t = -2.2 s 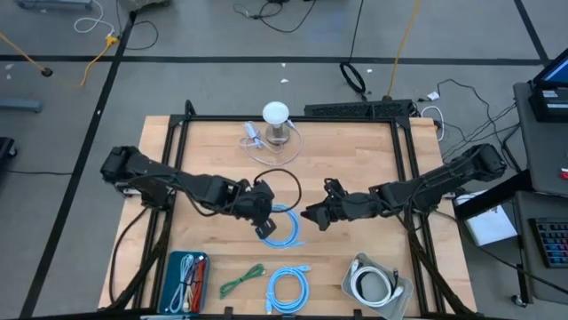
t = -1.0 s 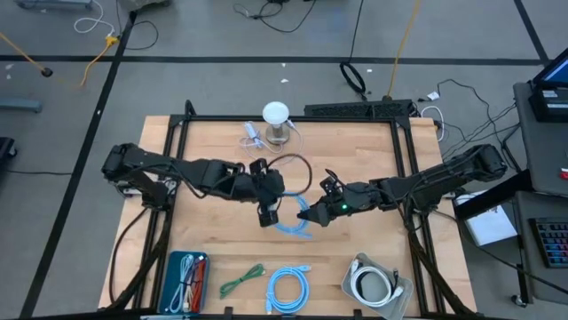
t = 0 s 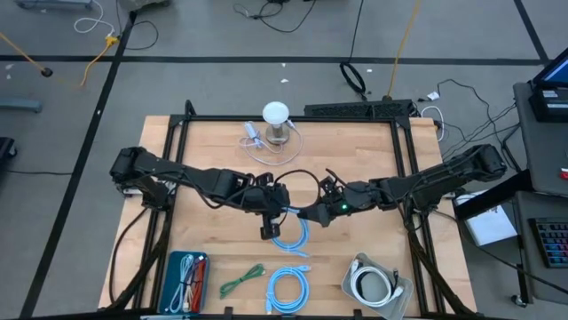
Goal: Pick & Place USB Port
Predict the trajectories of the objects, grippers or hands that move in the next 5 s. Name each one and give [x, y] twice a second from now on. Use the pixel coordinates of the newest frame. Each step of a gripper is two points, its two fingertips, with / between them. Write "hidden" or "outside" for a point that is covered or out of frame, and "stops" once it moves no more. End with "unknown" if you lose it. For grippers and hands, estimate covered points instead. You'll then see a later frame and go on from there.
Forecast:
blue coiled cable: [290, 230] [290, 229] [289, 228] [289, 227] [290, 228] [304, 260] [372, 268] [381, 286] [371, 292] stops
robot's left gripper: [286, 208]/[286, 209] [285, 207]/[285, 208] [284, 205]/[284, 206] [284, 205]/[284, 206] [286, 205]/[286, 207] [269, 204]/[270, 218] [250, 207]/[251, 216] stops
robot's right gripper: [297, 216]/[299, 214] [297, 219]/[302, 215] [297, 218]/[302, 215] [298, 219]/[301, 217] [299, 219]/[300, 218] [314, 249]/[315, 248] [379, 260]/[380, 259] [390, 278]/[391, 276] [381, 286]/[383, 285] [380, 283]/[384, 280] [373, 269]/[379, 264]

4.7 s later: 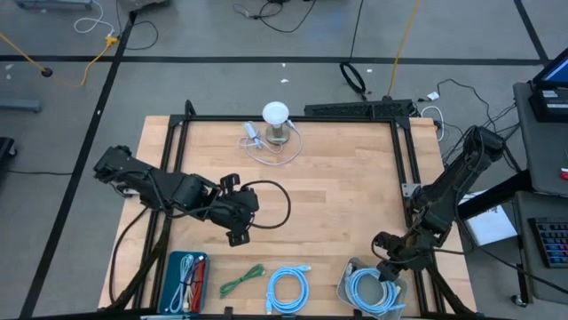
blue coiled cable: [288, 290] [288, 290] [288, 290] [288, 290] [288, 290] [288, 290] [288, 290] [288, 290] [285, 289] [286, 271] [288, 238]
robot's left gripper: [253, 207]/[255, 215] [254, 205]/[256, 214] [275, 210]/[278, 217] [257, 243]/[257, 251] [272, 262]/[272, 275] [279, 261]/[279, 272] [277, 267]/[277, 279] [282, 265]/[283, 277] [277, 269]/[278, 280] [275, 264]/[275, 266] [275, 213]/[277, 214]
robot's right gripper: [381, 281]/[387, 276] [364, 246]/[370, 242] [340, 191]/[339, 187] [324, 205]/[329, 195] [318, 212]/[324, 202] [320, 199]/[326, 190] [323, 199]/[329, 189] [323, 199]/[329, 189] [322, 199]/[329, 189] [321, 197]/[328, 188] [321, 186]/[329, 179]

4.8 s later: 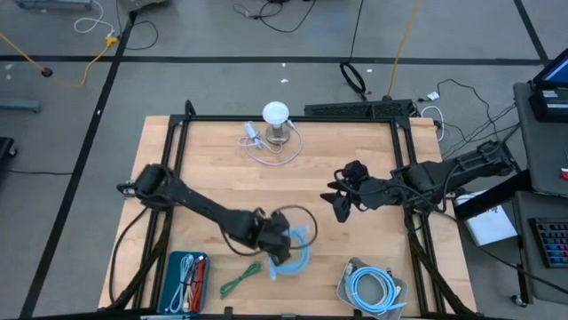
blue coiled cable: [289, 252] [286, 217] [283, 182] [278, 181] [275, 180] [278, 180] [281, 180] [283, 180] [287, 181] [289, 191] [321, 226]
robot's left gripper: [278, 236]/[280, 238] [267, 185]/[269, 186] [266, 177]/[268, 177] [266, 171]/[268, 172] [255, 174]/[257, 175] [258, 173]/[260, 173] [264, 171]/[267, 172] [265, 171]/[267, 172] [272, 171]/[274, 172] [270, 177]/[273, 180] [254, 207]/[259, 213]
robot's right gripper: [321, 195]/[328, 186] [310, 179]/[317, 175] [301, 187]/[305, 182] [301, 184]/[304, 180] [299, 183]/[302, 178] [298, 178]/[302, 173] [298, 177]/[298, 172] [300, 182]/[298, 177] [295, 186]/[294, 183] [295, 192]/[295, 192] [333, 233]/[333, 233]

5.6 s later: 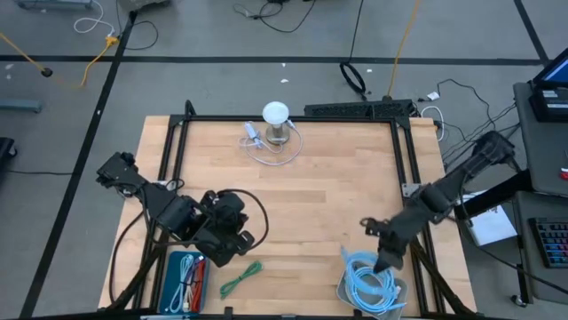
blue coiled cable: [368, 275] [368, 296] [369, 293] stops
robot's left gripper: [247, 216]/[249, 218] [245, 222]/[247, 225] [244, 227]/[246, 230] [244, 228]/[246, 231] [246, 227]/[248, 230] [239, 240]/[240, 243] [230, 275]/[231, 285] [241, 272]/[243, 283] [249, 269]/[249, 275] [238, 270]/[240, 281] [237, 274]/[238, 274]
robot's right gripper: [376, 273]/[376, 272] [374, 303]/[375, 302] [377, 296]/[378, 295] [380, 284]/[383, 279] [374, 261]/[380, 253] [347, 268]/[347, 268] [332, 244]/[330, 240] [326, 233]/[325, 228] stops

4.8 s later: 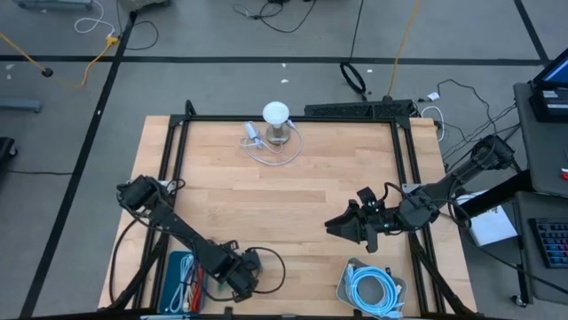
green bundled cable: [238, 276] [214, 271] [180, 277] [181, 287] [178, 294] hidden hidden hidden hidden hidden hidden
robot's left gripper: [238, 273]/[239, 275] [230, 265]/[230, 265] [181, 276]/[182, 276] [188, 282]/[188, 283] [174, 281]/[181, 282] [189, 295]/[192, 296] [178, 313]/[178, 313] [176, 311]/[176, 311] [179, 302]/[179, 302] [178, 295]/[178, 295] [180, 300]/[180, 300]

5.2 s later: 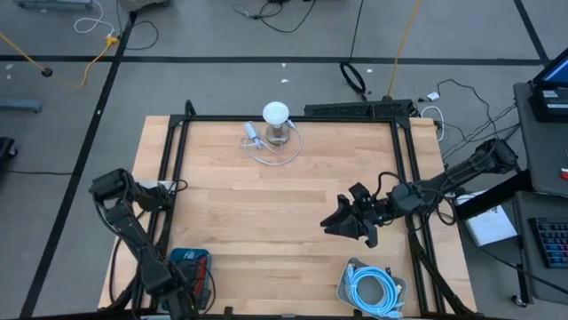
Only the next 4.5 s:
robot's left gripper: [182, 298]/[182, 298] [184, 295]/[185, 295] [193, 248]/[193, 248] [216, 230]/[216, 230] [217, 252]/[217, 252] [210, 265]/[210, 265] [210, 276]/[210, 276] [197, 288]/[197, 288] [256, 266]/[256, 266] [295, 267]/[295, 267]

